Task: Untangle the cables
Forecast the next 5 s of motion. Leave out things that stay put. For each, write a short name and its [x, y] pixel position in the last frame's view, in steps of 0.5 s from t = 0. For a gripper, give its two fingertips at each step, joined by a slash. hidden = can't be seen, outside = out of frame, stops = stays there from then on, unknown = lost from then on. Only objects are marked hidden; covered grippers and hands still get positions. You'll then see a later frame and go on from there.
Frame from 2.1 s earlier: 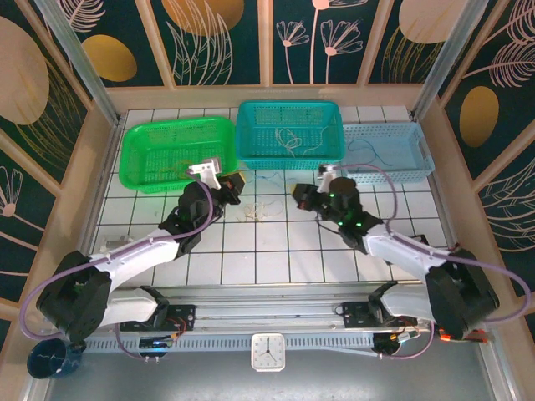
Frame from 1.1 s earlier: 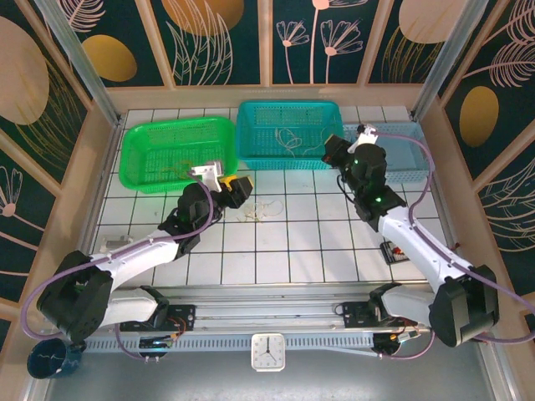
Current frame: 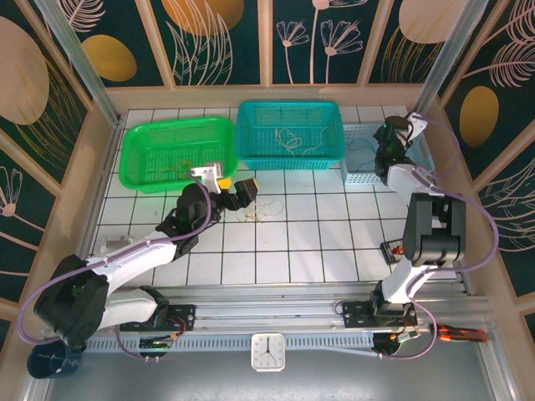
white cable: [262, 210] [262, 210] [262, 210] [262, 210] [262, 210] [262, 210] [263, 203] [266, 188] [271, 182] stops
yellow cable: [253, 216] [253, 216] [253, 216] [253, 216] [253, 216] [253, 216] [254, 215] [258, 213] [266, 209] stops
robot's left gripper: [231, 180]/[254, 179] [232, 182]/[255, 182] [232, 186]/[255, 185] [226, 191]/[250, 187] [224, 191]/[247, 186] [224, 192]/[247, 187] [225, 194]/[248, 189] [227, 198]/[249, 195] [235, 188]/[254, 184] [252, 171]/[265, 167] [260, 173]/[268, 169]
robot's right gripper: [394, 128]/[396, 129] [375, 126]/[386, 136] [319, 142]/[332, 147] [274, 200]/[286, 201] [270, 208]/[279, 209] [267, 209]/[275, 210] [270, 206]/[271, 206] [276, 180]/[276, 180] [276, 178]/[276, 178] [273, 182]/[273, 182] [271, 181]/[271, 181]

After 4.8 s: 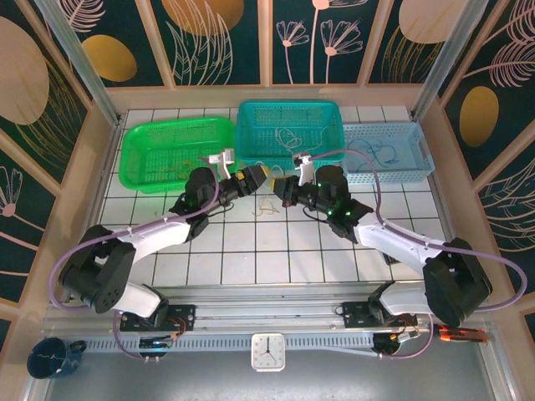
white cable: [268, 184] [268, 185] [269, 176] [270, 164] [272, 146] [275, 129] [278, 114] [287, 100] [284, 96] [283, 95] [281, 100]
yellow cable: [266, 209] [266, 209] [266, 209] [268, 208] [274, 207] [279, 206] [285, 205] [287, 206] [287, 206] [287, 206] [281, 200]
robot's left gripper: [256, 174]/[267, 169] [266, 166]/[266, 166] [269, 143]/[269, 143] [272, 134]/[272, 134] [274, 110]/[274, 110] [269, 70]/[269, 70] [273, 33]/[273, 33] outside outside outside outside
robot's right gripper: [272, 181]/[272, 181] [271, 184]/[272, 184] [279, 190]/[293, 187] [274, 173]/[290, 170] [275, 169]/[282, 168] [278, 173]/[284, 173] [288, 191]/[293, 192] [291, 198]/[298, 200] [289, 198]/[301, 202] [290, 194]/[305, 197] [285, 175]/[302, 174]

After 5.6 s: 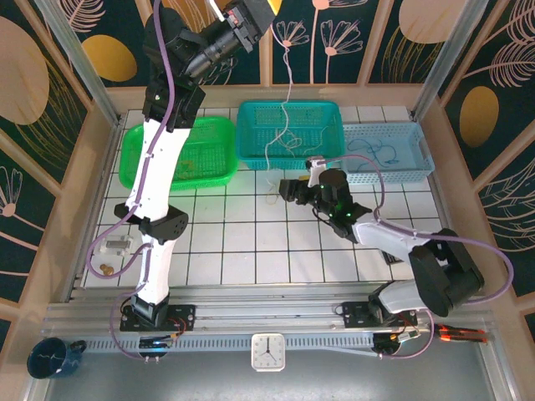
white cable: [279, 105] [286, 105] [287, 100] [274, 92] [256, 94] [242, 115] [252, 114] [261, 113] [271, 111] [277, 127] [285, 141]
yellow cable: [274, 193] [286, 197] [297, 203] [299, 205] stops
robot's left gripper: outside outside outside outside outside outside outside outside [265, 1]/[265, 1] [281, 48]/[281, 48] [281, 73]/[287, 74]
robot's right gripper: [282, 181]/[299, 179] [277, 186]/[287, 184] [296, 204]/[302, 205] [296, 205]/[303, 206] [293, 204]/[303, 205] [289, 189]/[302, 190] [292, 169]/[307, 169] [306, 170]/[322, 171] [314, 173]/[330, 175] [319, 171]/[334, 174] [322, 170]/[337, 173]

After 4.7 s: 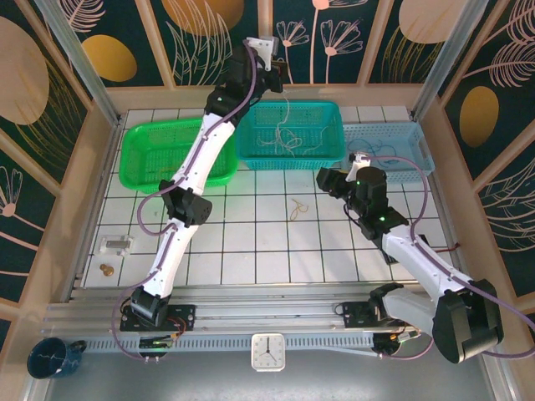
white cable: [280, 134] [288, 146] stops
yellow cable: [298, 209] [298, 209] [298, 209] [298, 210] [296, 205] [291, 194] [277, 171] [258, 183] [251, 185] [248, 186] [245, 178]
robot's left gripper: [282, 65]/[284, 65] [277, 74]/[292, 77] [249, 70]/[280, 73] [216, 94]/[250, 98] [196, 161]/[226, 161] [203, 192]/[227, 188] [227, 185]/[241, 182] [238, 178]/[247, 175] [244, 179]/[250, 178] [244, 177]/[244, 177] [239, 169]/[239, 169]
robot's right gripper: [322, 170]/[337, 173] [322, 170]/[337, 173] [315, 179]/[330, 181] [293, 203]/[308, 200] [295, 205]/[303, 204] [294, 189]/[294, 189] [279, 174]/[279, 174] [260, 186]/[260, 186] [254, 186]/[254, 186] [254, 190]/[254, 190] [259, 194]/[261, 193]

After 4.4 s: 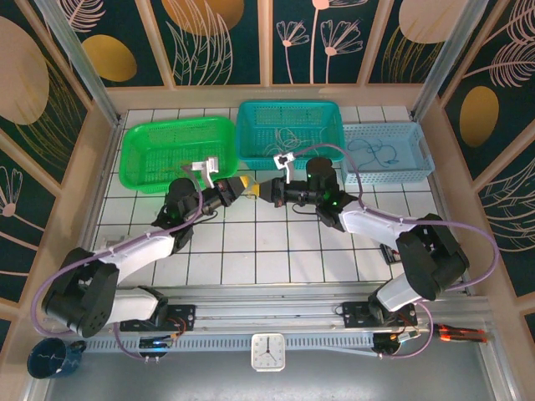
yellow cable: [249, 187] [246, 179] [243, 172] [240, 164] [240, 164] [241, 162] [232, 150] [182, 147] [184, 165] stops
robot's left gripper: [246, 178]/[246, 178] [243, 178]/[243, 178] [233, 152]/[233, 152] [234, 156]/[234, 156] [235, 156]/[235, 156] [236, 156]/[236, 156] [223, 145]/[223, 145] [178, 139]/[178, 139] [150, 149]/[174, 139] [140, 145]/[166, 136] [136, 177]/[164, 169]
robot's right gripper: [253, 189]/[253, 189] [257, 191]/[258, 190] [262, 202]/[269, 201] [258, 165]/[271, 162] [242, 160]/[255, 157] [246, 164]/[262, 164] [281, 174]/[298, 177] [301, 166]/[319, 170] [321, 168]/[341, 173] [323, 168]/[351, 174] [357, 176]/[385, 188]

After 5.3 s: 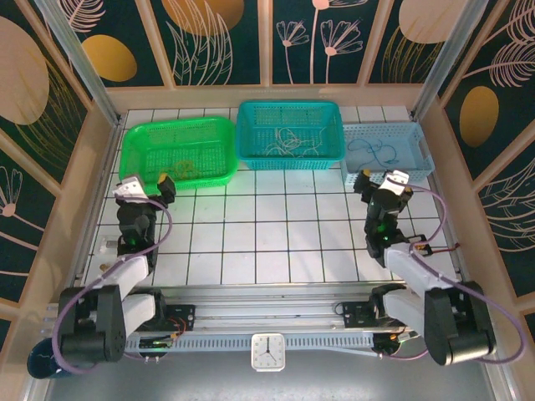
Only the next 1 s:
robot's right gripper: [370, 172]/[399, 184] [370, 183]/[399, 192] [363, 177]/[391, 181]

